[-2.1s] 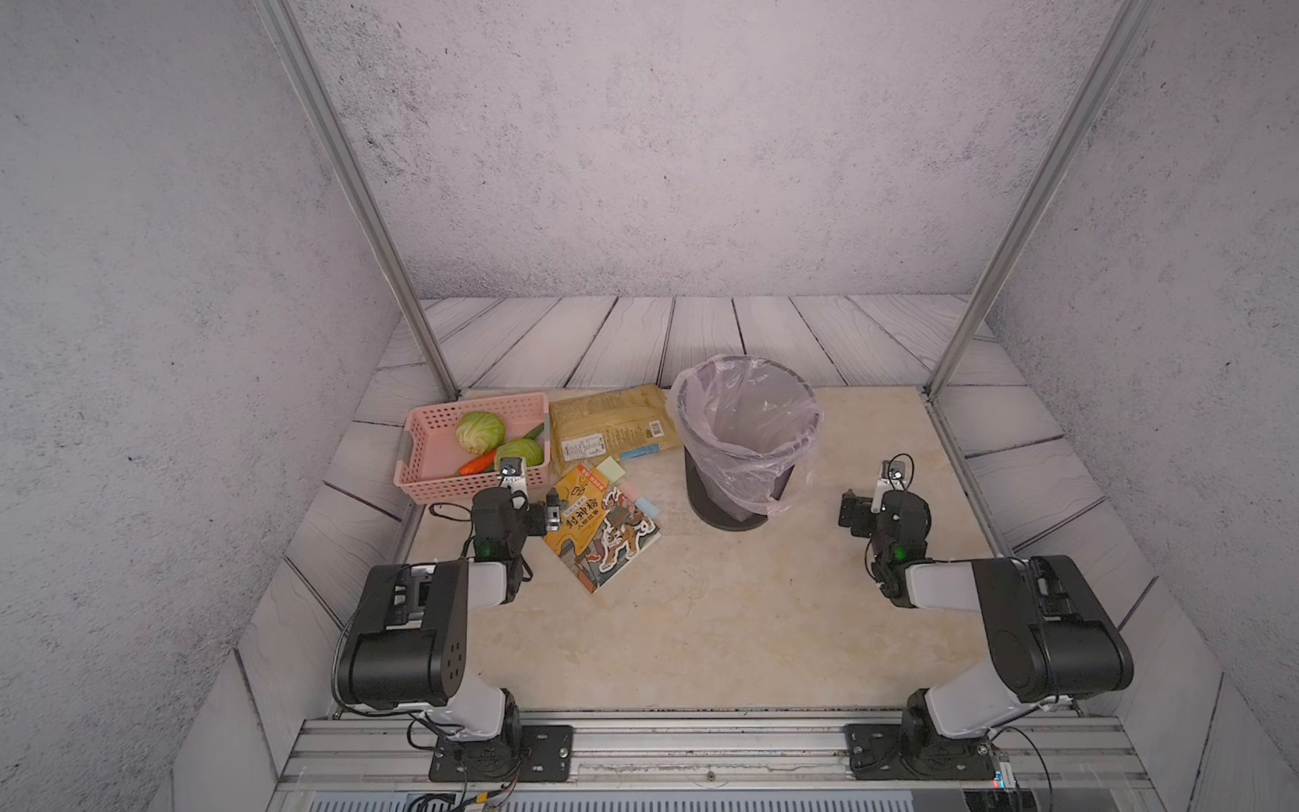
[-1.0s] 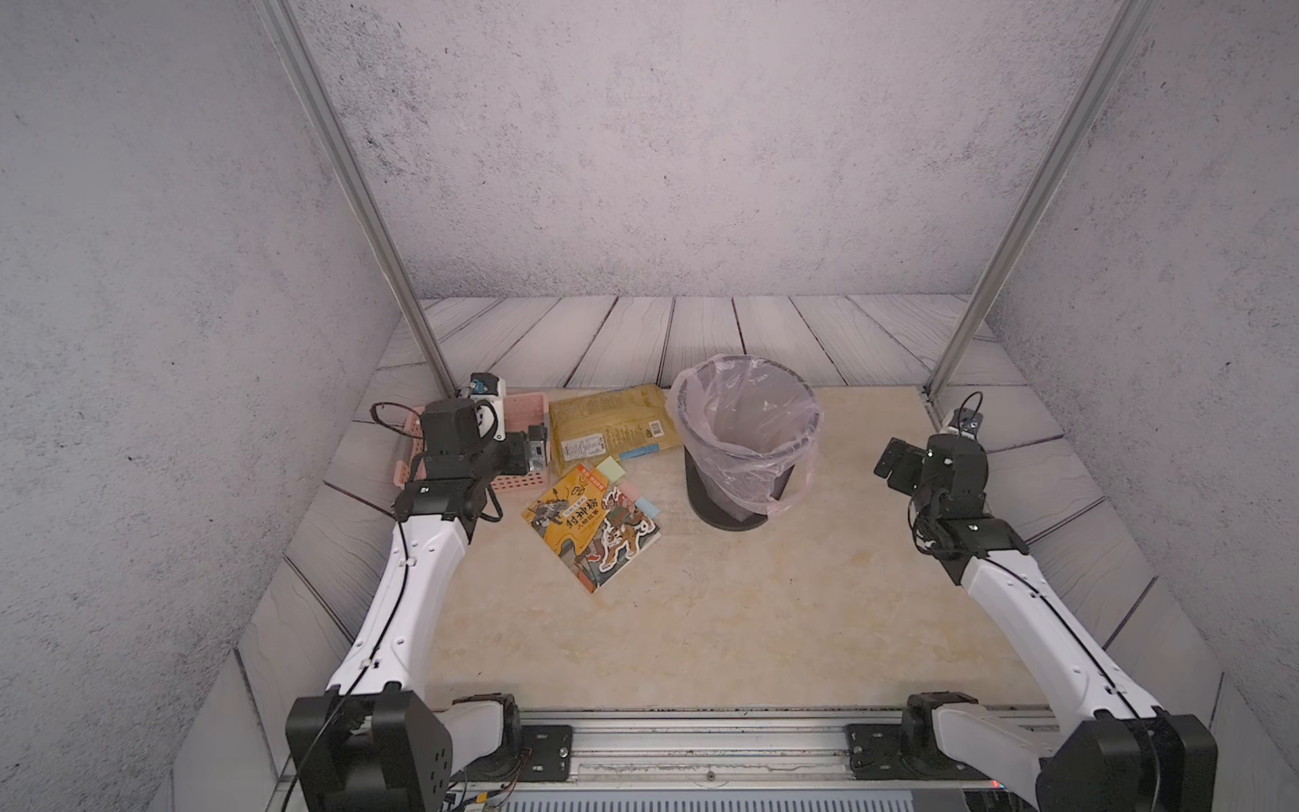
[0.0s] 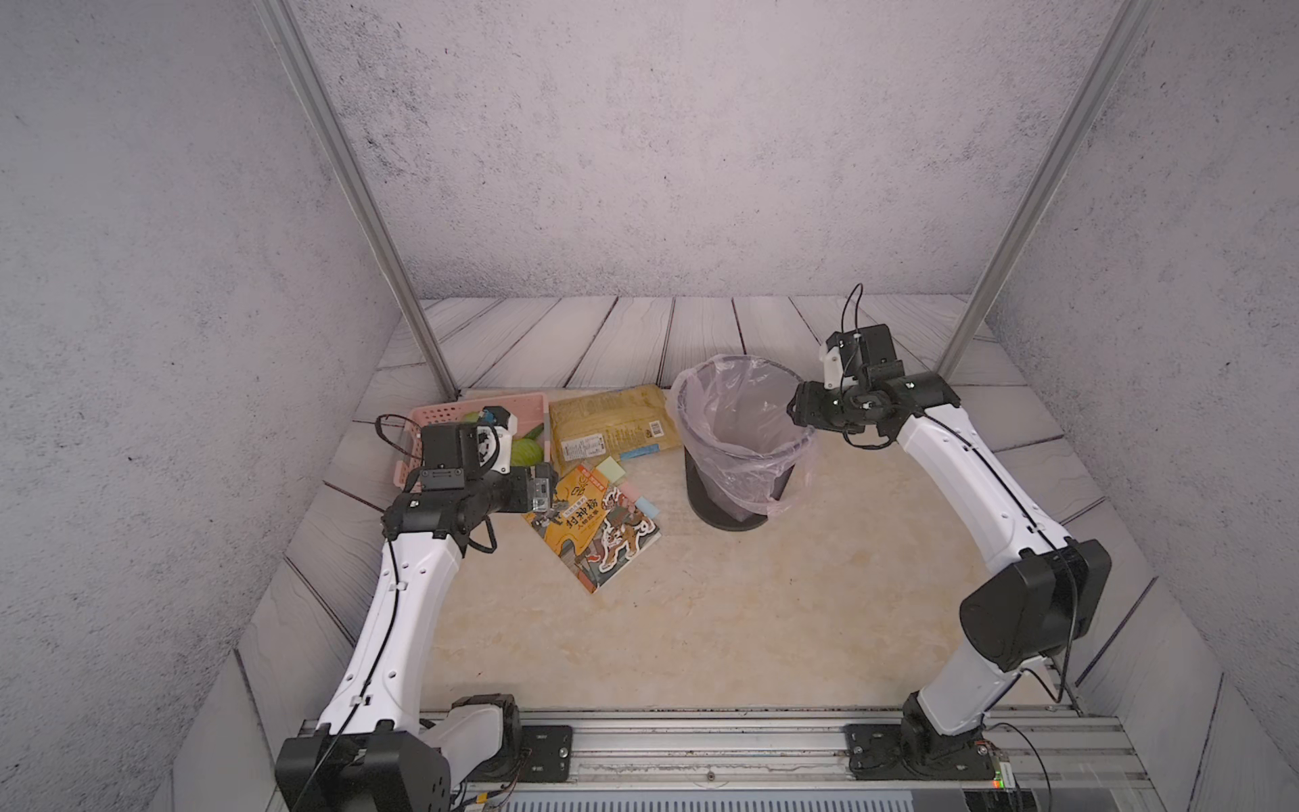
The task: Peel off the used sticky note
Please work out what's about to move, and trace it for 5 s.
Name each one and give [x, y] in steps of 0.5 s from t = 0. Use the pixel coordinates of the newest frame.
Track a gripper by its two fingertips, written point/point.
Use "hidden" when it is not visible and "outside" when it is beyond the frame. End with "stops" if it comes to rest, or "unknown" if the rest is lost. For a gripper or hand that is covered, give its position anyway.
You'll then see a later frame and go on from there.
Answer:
black trash bin with plastic liner: [743, 438] [783, 441] [823, 443] [863, 445] stops
picture book with orange cover: [593, 526] [593, 526] [593, 526] [593, 526] [609, 529] [625, 532] [635, 535] [638, 535] [639, 534] [641, 534] [660, 534]
green sticky note: [609, 471] [609, 471] [609, 471] [609, 471] [619, 475] [629, 479] [635, 479] [637, 479] [637, 479] [649, 479] [696, 493]
robot's left gripper: [503, 477]/[555, 477] [504, 478]/[556, 478] [527, 481]/[577, 487] [564, 507]/[610, 509] [572, 526]/[617, 520] [610, 535]/[654, 539] [588, 514]/[634, 516] [580, 575]/[619, 554] [586, 567]/[621, 540] [589, 554]/[622, 525] [611, 535]/[644, 509]
robot's right gripper: [790, 408]/[819, 414] [817, 412]/[821, 412] [935, 426]/[940, 428] [930, 439]/[956, 451] [930, 425]/[982, 445] [803, 434]/[839, 436] [715, 463]/[746, 460] [669, 509]/[696, 505] [663, 521]/[689, 518] [674, 535]/[697, 532] [686, 578]/[709, 576]

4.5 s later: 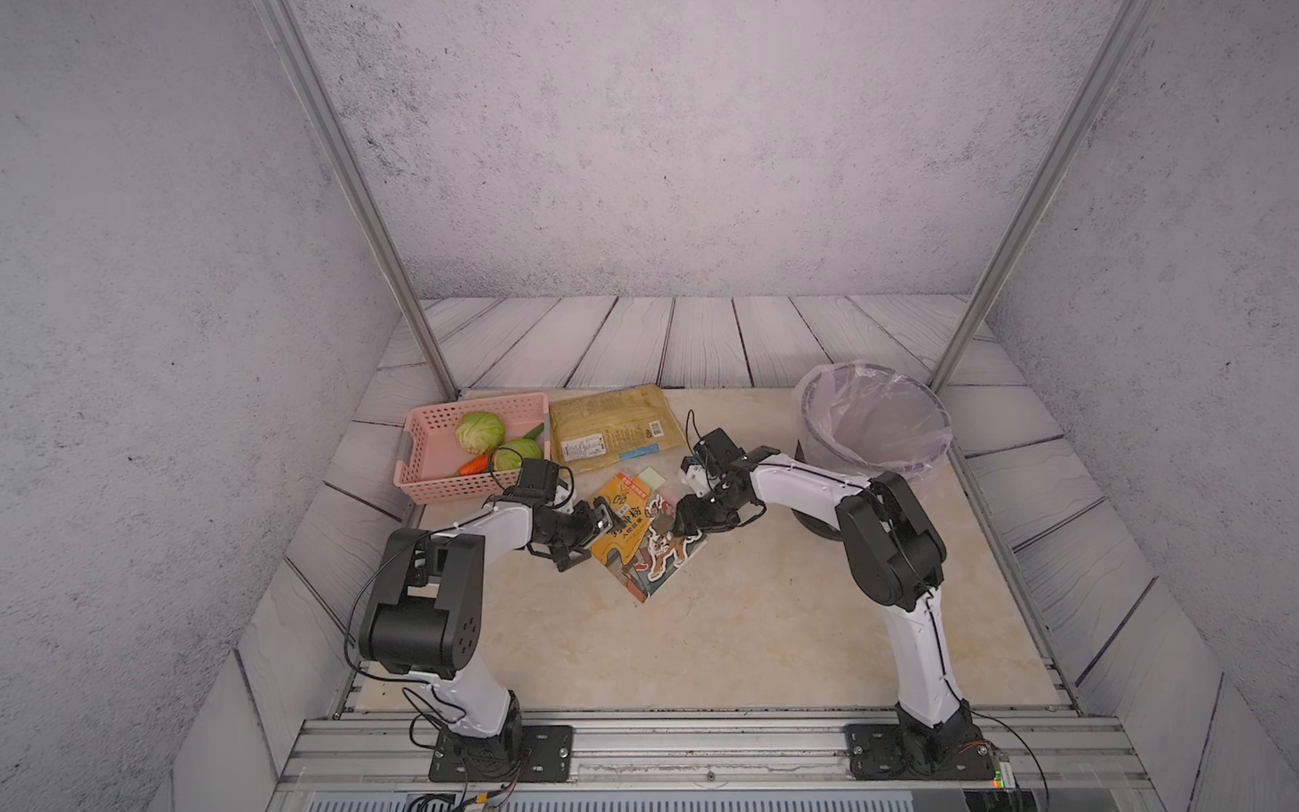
picture book with orange cover: [641, 534] [660, 534] [663, 534] [666, 534] [669, 534] [670, 531] [666, 528] [660, 526] [653, 524] [637, 526] [636, 532]
green sticky note: [649, 479] [696, 493] [706, 499] [717, 505] hidden hidden hidden hidden [721, 499] [721, 499] hidden
robot's left gripper: [589, 554]/[622, 525] [611, 535]/[644, 509] [613, 543]/[647, 524] [614, 546]/[637, 534] [621, 546]/[637, 537] [626, 545]/[632, 542] [622, 544]/[634, 538] [563, 503]/[586, 483] [521, 492]/[543, 464] [543, 493]/[557, 473] [579, 501]/[588, 489]
robot's right gripper: [674, 535]/[697, 532] [686, 578]/[709, 576] [722, 584]/[748, 581] [708, 506]/[732, 506] [697, 518]/[717, 521] [694, 535]/[710, 539] [685, 525]/[698, 528] [637, 487]/[649, 489] [582, 498]/[593, 500] [578, 517]/[589, 518] [599, 543]/[603, 543]

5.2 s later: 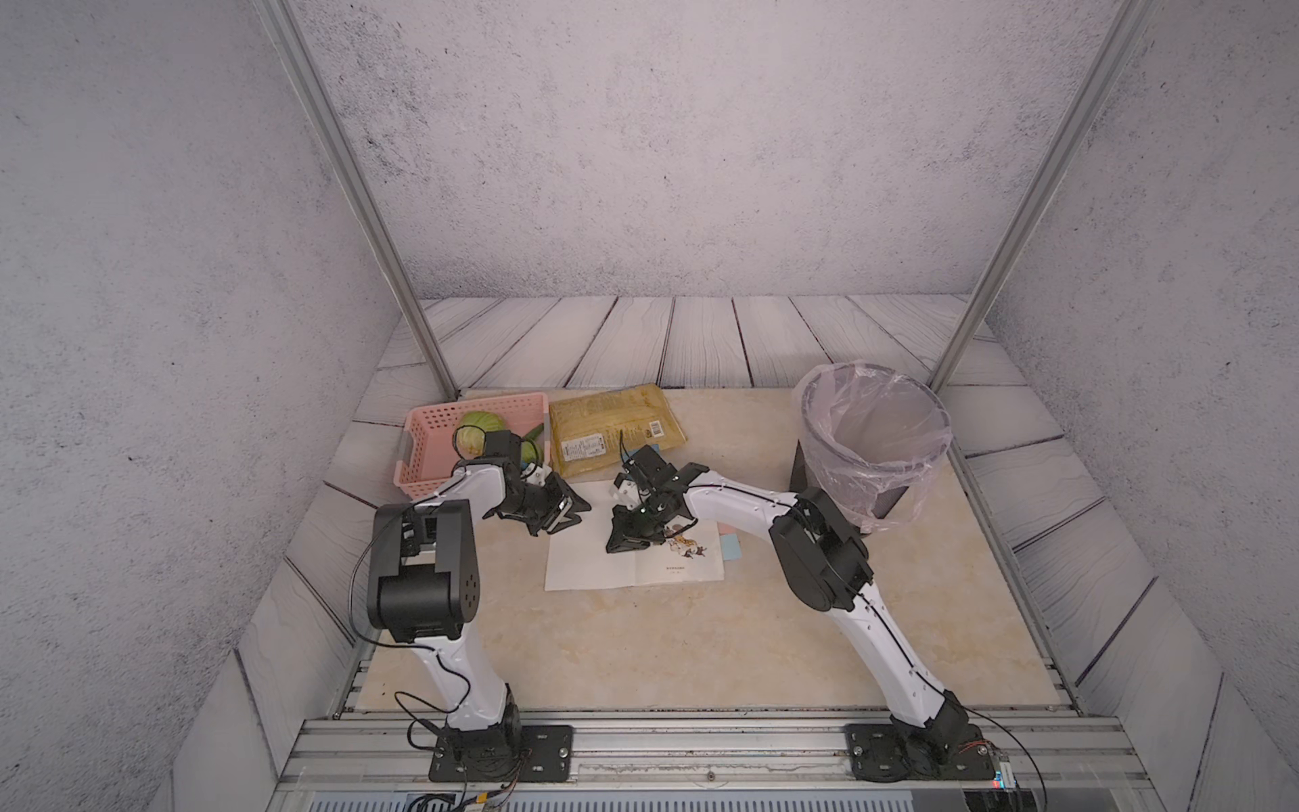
picture book with orange cover: [635, 534] [637, 534] [638, 534] [639, 534] [639, 534] [638, 533] [635, 532] [625, 532] [612, 533] stops
green sticky note: hidden hidden hidden [727, 497] [726, 497] [724, 499] [721, 502] [710, 503] [691, 502] stops
robot's left gripper: [581, 519]/[590, 507] [586, 537]/[595, 526] [586, 537]/[595, 527] [586, 537]/[595, 527] [585, 537]/[594, 527] [585, 537]/[594, 527] [583, 535]/[593, 525] [567, 500]/[576, 489] [555, 500]/[558, 495] [549, 502]/[554, 494] [541, 503]/[548, 491]
robot's right gripper: [606, 551]/[609, 551] [645, 519]/[649, 519] [706, 480]/[721, 482] [702, 488]/[718, 491] [696, 491]/[710, 496] [683, 491]/[695, 498] [670, 486]/[680, 493] [629, 494]/[640, 501] [604, 481]/[615, 489] [576, 483]/[585, 495] [563, 478]/[573, 494]

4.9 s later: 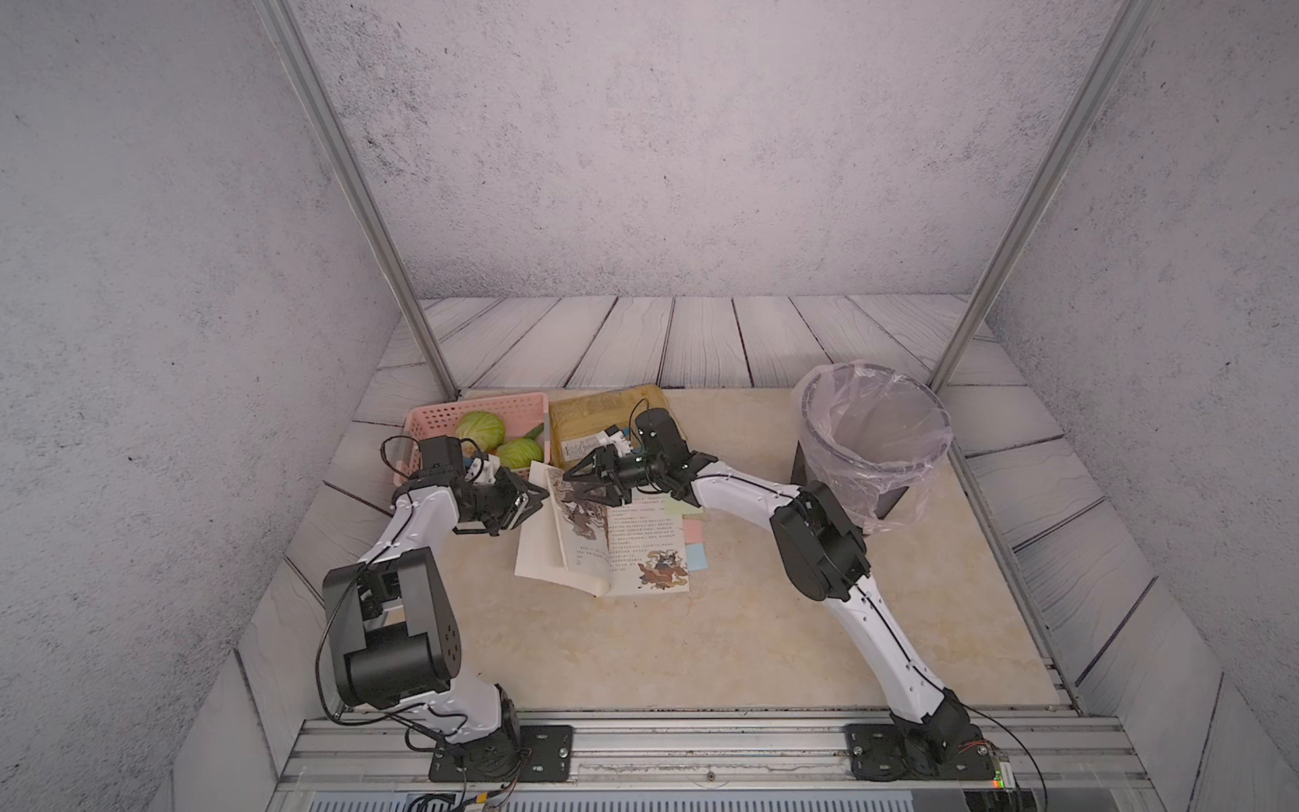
robot's left gripper: [541, 503]/[547, 493] [538, 506]/[549, 488] [574, 506]/[585, 492] [578, 534]/[587, 522] [577, 544]/[584, 536] [574, 543]/[581, 535] [571, 525]/[578, 517] [625, 471]/[636, 466] [564, 453]/[581, 443] [563, 486]/[579, 474] [545, 521]/[552, 512]
robot's right gripper: [564, 477]/[575, 494] [566, 495]/[572, 505] [580, 509]/[585, 516] [585, 501]/[590, 508] [586, 499]/[590, 505] [631, 492]/[637, 497] [646, 548]/[647, 548] [649, 546]/[649, 546] [596, 512]/[596, 512] [575, 551]/[576, 551] [560, 538]/[560, 538]

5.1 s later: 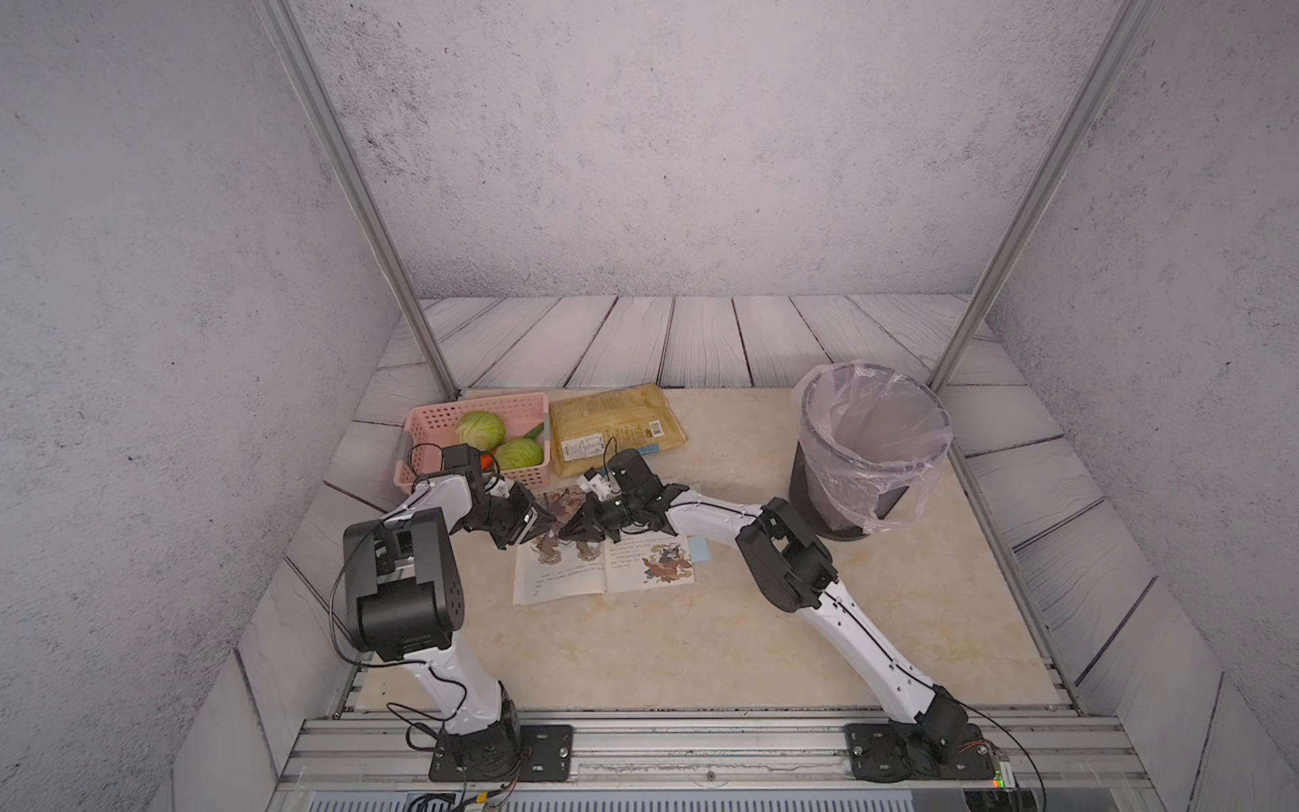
robot's left gripper: [549, 527]/[555, 519] [545, 542]/[548, 537] [545, 539]/[549, 534] [607, 500]/[614, 494] [597, 505]/[605, 501] [558, 499]/[567, 493] [570, 514]/[576, 508] [588, 536]/[592, 529] [583, 537]/[587, 532] stops
robot's right gripper: [558, 537]/[559, 537] [572, 541]/[572, 541] [622, 542]/[623, 542] [629, 554]/[629, 554] [618, 544]/[618, 544] [580, 548]/[580, 548] [573, 557]/[573, 558] [578, 560]/[578, 560] [621, 533]/[627, 535] [678, 497]/[706, 504] [681, 498]/[712, 508]

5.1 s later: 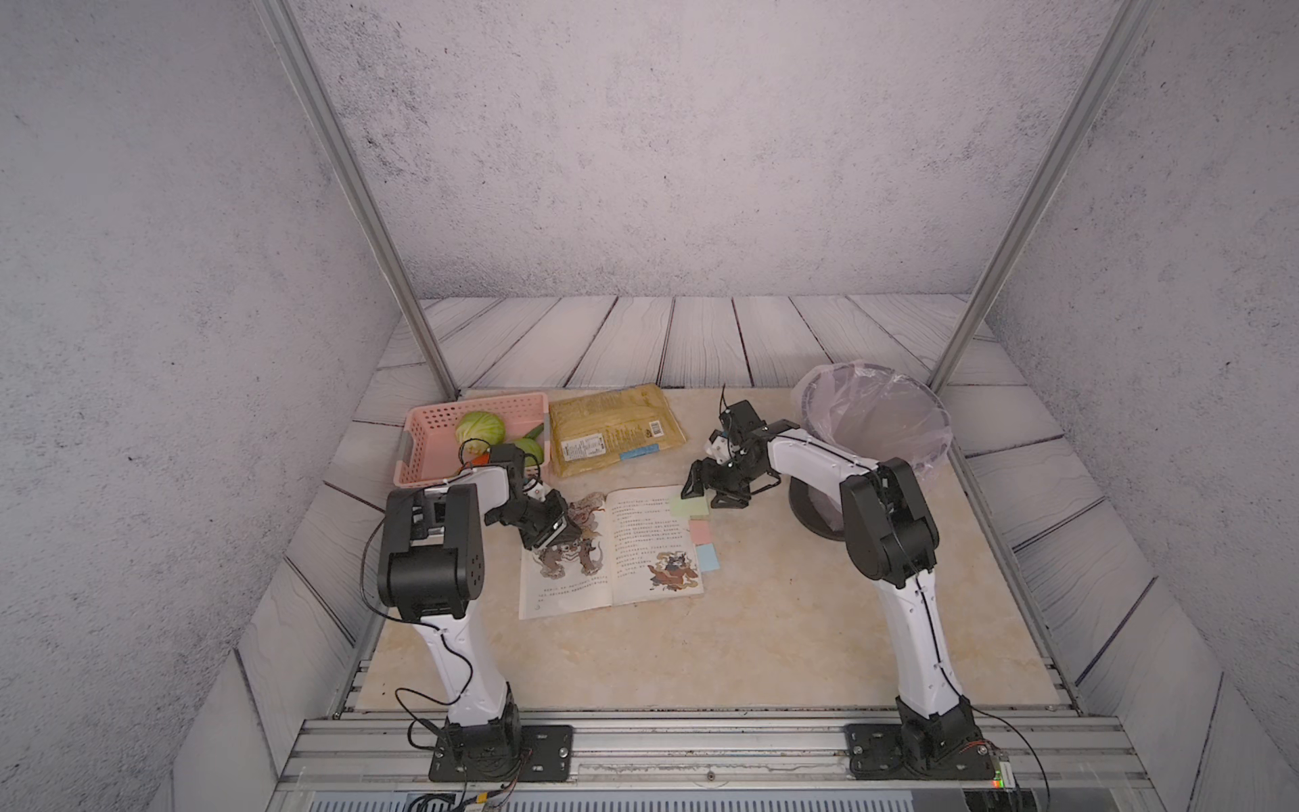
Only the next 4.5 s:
green sticky note: [690, 507] [692, 505] [696, 485] [712, 454] [813, 408] hidden hidden hidden hidden hidden
robot's right gripper: [682, 496]/[711, 506] [689, 504]/[699, 508] [698, 493]/[698, 493] [704, 469]/[705, 469] [848, 378]/[849, 378] [870, 395]/[891, 401] [862, 397]/[895, 407] [702, 481]/[735, 484] [668, 522]/[705, 529] [654, 518]/[688, 525]

